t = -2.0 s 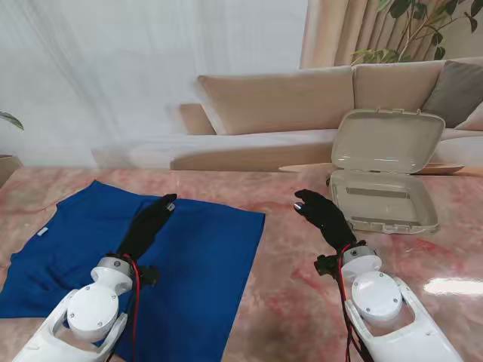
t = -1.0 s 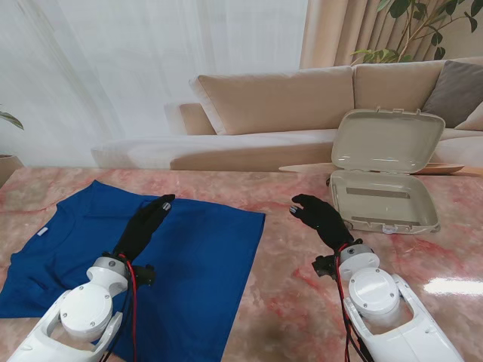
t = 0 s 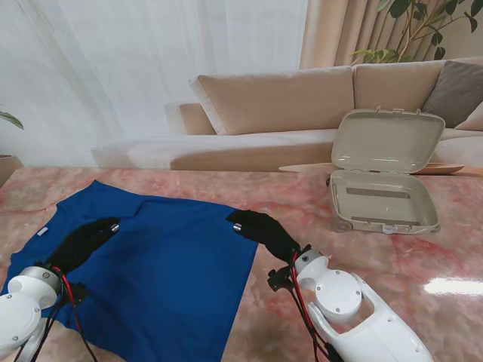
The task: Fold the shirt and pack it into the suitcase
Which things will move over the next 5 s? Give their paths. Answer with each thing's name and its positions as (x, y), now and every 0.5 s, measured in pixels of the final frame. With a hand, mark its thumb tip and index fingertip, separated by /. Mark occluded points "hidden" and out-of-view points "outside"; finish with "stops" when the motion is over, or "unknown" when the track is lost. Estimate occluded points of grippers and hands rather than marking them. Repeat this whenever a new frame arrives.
blue shirt: (139, 268) (139, 268) (139, 268) (143, 271) (156, 275) (176, 278) (193, 278) (204, 279) (208, 279) stops
left hand: (117, 227)/(119, 219) (106, 244)/(106, 239) (104, 254)/(104, 250) (109, 258)/(107, 254) (122, 265)/(119, 260) (139, 272)/(137, 266) (154, 274)/(154, 268) (159, 271)/(161, 264) (154, 262)/(158, 255) (154, 231)/(153, 215) (148, 218)/(147, 198)
right hand: (235, 226)/(226, 219) (219, 243)/(208, 238) (214, 251)/(205, 248) (223, 255)/(215, 253) (236, 249)/(230, 248) (256, 243)/(252, 241) (277, 241)/(274, 240) (288, 237)/(286, 235) (289, 229)/(289, 224) (281, 213)/(283, 200) (277, 204)/(280, 190)

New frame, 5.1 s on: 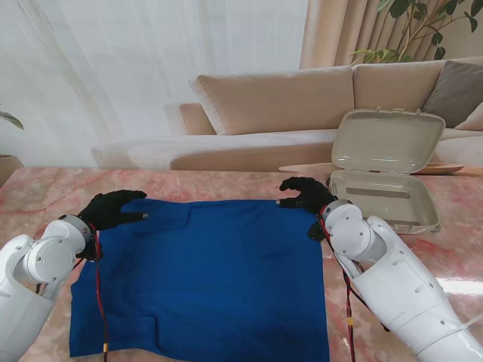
blue shirt: (208, 279) (208, 279) (208, 279) (208, 279) (208, 279) (208, 279) (208, 280) (208, 281) (207, 280) (205, 274) (204, 265)
left hand: (147, 216)/(146, 195) (149, 214)/(149, 191) (155, 215)/(156, 192) (159, 217)/(162, 193) (159, 221)/(163, 198) (157, 221)/(161, 199) (152, 222)/(157, 204) (148, 226)/(153, 207) (145, 224)/(150, 206) (143, 214)/(147, 198) (139, 205)/(142, 188)
right hand: (276, 202)/(280, 189) (276, 204)/(280, 190) (275, 206)/(279, 194) (274, 209)/(279, 197) (273, 211)/(278, 200) (276, 214)/(278, 202) (283, 218)/(280, 207) (291, 218)/(284, 209) (294, 214)/(287, 205) (295, 205)/(288, 196) (295, 197)/(288, 188)

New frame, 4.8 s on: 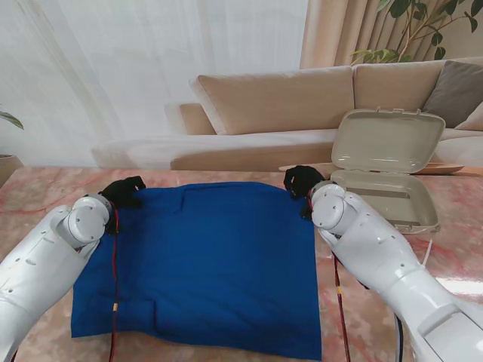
blue shirt: (204, 266) (204, 264) (205, 262) (204, 263) (202, 269) (200, 276) (201, 284) (200, 287) stops
left hand: (141, 204)/(144, 188) (136, 206)/(139, 189) (131, 207)/(134, 191) (125, 213)/(127, 196) (117, 226)/(119, 208) (110, 238)/(112, 221) (105, 260)/(107, 243) (105, 276)/(107, 259) (108, 288)/(110, 271) (109, 293)/(112, 276) (110, 296)/(112, 279)
right hand: (294, 197)/(287, 188) (298, 197)/(291, 188) (302, 197)/(295, 187) (305, 203)/(298, 193) (306, 217)/(300, 207) (306, 235)/(299, 225) (301, 256)/(294, 245) (302, 272)/(294, 262) (307, 286)/(299, 275) (313, 290)/(307, 279) (317, 289)/(313, 277)

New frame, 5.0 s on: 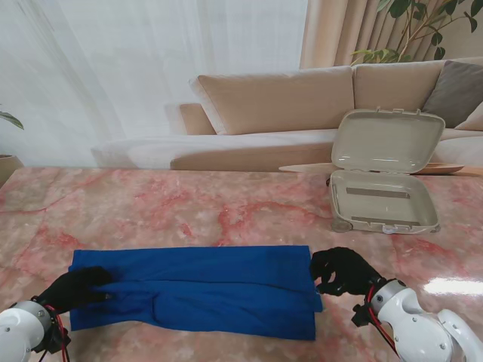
blue shirt: (198, 290) (198, 290) (197, 290) (197, 290) (201, 289) (219, 281) (224, 279) stops
left hand: (110, 296)/(112, 279) (111, 289)/(113, 272) (120, 298)/(122, 282) (126, 301)/(128, 286) (134, 299)/(135, 283) (150, 291)/(154, 276) (154, 288)/(158, 273) (145, 277)/(147, 261) (134, 283)/(134, 266) (132, 287)/(132, 272) (134, 288)/(134, 272)
right hand: (317, 289)/(313, 277) (295, 272)/(292, 260) (280, 279)/(278, 270) (276, 289)/(275, 281) (282, 287)/(282, 278) (305, 276)/(303, 268) (317, 270)/(315, 262) (319, 259)/(327, 254) (322, 259)/(340, 252) (322, 261)/(344, 257) (318, 258)/(341, 254)

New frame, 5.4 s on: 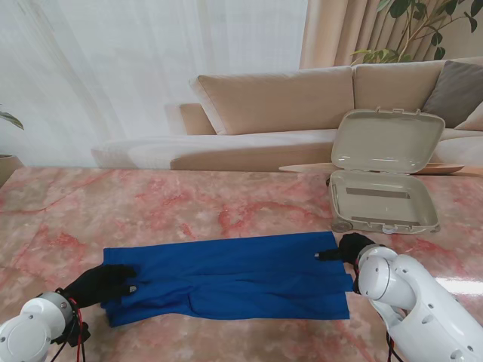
blue shirt: (227, 278) (228, 278) (228, 278) (229, 278) (230, 278) (230, 277) (229, 272) (234, 268) (235, 264) (236, 261) (233, 259)
left hand: (135, 289)/(136, 272) (136, 288)/(137, 272) (137, 287)/(139, 271) (139, 287)/(140, 271) (140, 286)/(141, 271) (140, 286)/(141, 271) (133, 292)/(132, 276) (147, 296)/(148, 280) (159, 294)/(162, 277) (171, 291)/(176, 275) (180, 289)/(186, 272)
right hand: (315, 256)/(339, 252) (317, 259)/(333, 252) (318, 263)/(327, 252) (319, 268)/(320, 251) (319, 267)/(316, 247) (319, 263)/(315, 241) (312, 247)/(314, 227) (306, 239)/(308, 218) (290, 230)/(293, 209) (274, 220)/(277, 200) (253, 216)/(257, 195)

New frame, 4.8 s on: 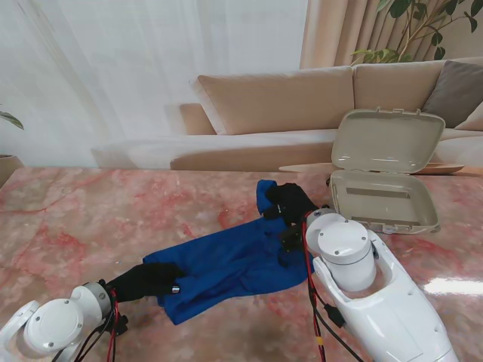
blue shirt: (236, 259) (228, 260) (221, 260) (215, 263) (213, 269) (212, 270) (210, 274) stops
left hand: (179, 290)/(184, 273) (181, 288)/(187, 271) (181, 286)/(187, 270) (180, 285)/(185, 268) (177, 282)/(180, 265) (171, 281)/(175, 264) (157, 273)/(157, 257) (156, 267)/(156, 250) (164, 269)/(165, 250) (183, 284)/(186, 264) (186, 289)/(191, 272)
right hand: (265, 215)/(267, 195) (238, 220)/(242, 198) (217, 233)/(220, 209) (197, 248)/(199, 224) (183, 262)/(183, 239) (174, 262)/(178, 241) (169, 255)/(176, 245) (181, 245)/(187, 238) (199, 241)/(203, 233) (216, 249)/(221, 241) (220, 254)/(225, 247)

